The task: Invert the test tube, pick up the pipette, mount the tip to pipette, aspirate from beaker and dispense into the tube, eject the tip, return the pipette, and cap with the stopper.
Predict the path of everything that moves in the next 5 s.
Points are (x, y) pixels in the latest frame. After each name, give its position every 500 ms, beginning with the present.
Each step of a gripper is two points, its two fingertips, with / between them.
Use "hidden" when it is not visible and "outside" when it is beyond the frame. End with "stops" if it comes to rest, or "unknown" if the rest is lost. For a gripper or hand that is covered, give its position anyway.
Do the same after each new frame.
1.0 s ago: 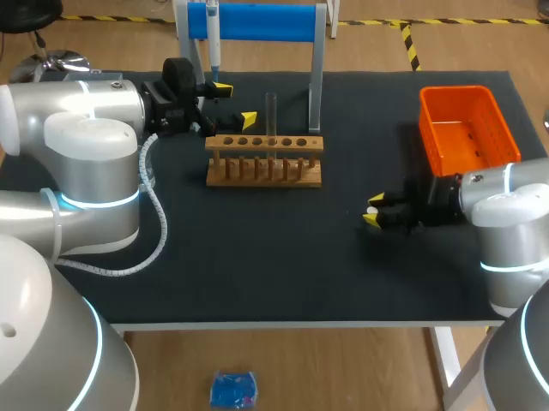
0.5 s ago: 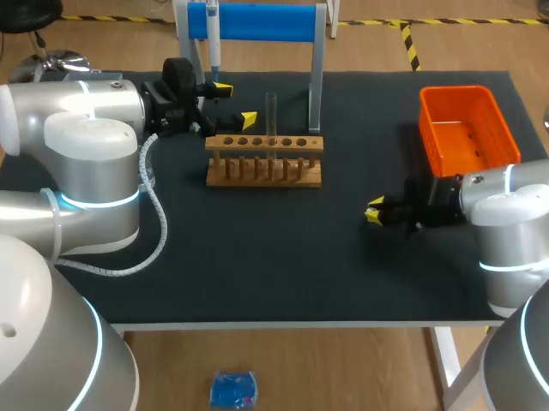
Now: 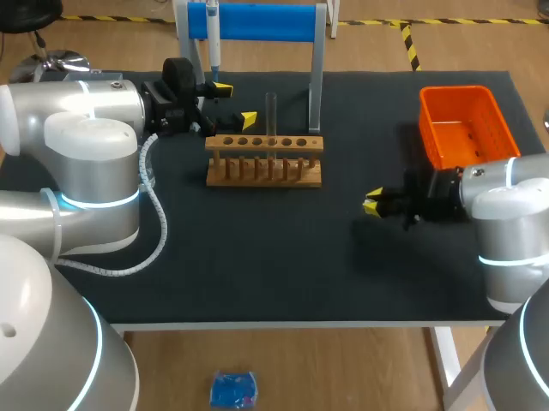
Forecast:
small white stopper: (370, 204) (361, 157) (341, 115) (310, 92) (285, 84) (272, 83) (268, 85) stops
robot's right gripper: (363, 208)/(365, 202) (356, 165)/(358, 159) (339, 114)/(341, 108) (302, 92)/(303, 86) (278, 87)/(279, 81) (266, 85)/(268, 80) (262, 87)/(263, 82) (259, 89)/(261, 83) (258, 88)/(260, 83) (259, 88)/(261, 83) (261, 83)/(263, 78)

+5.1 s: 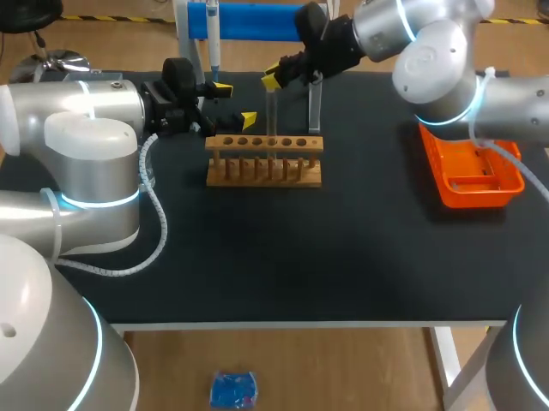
small white stopper: (268, 81) (269, 89) (270, 93) (270, 94) (270, 93) (270, 92) (270, 92) (270, 92) hidden hidden hidden
robot's right gripper: (262, 83)/(264, 78) (263, 92)/(265, 87) (264, 98)/(266, 93) (260, 101)/(268, 82) (270, 96)/(277, 68) (275, 88)/(273, 78) (268, 83)/(268, 83) (261, 84)/(261, 84) (261, 90)/(261, 90) stops

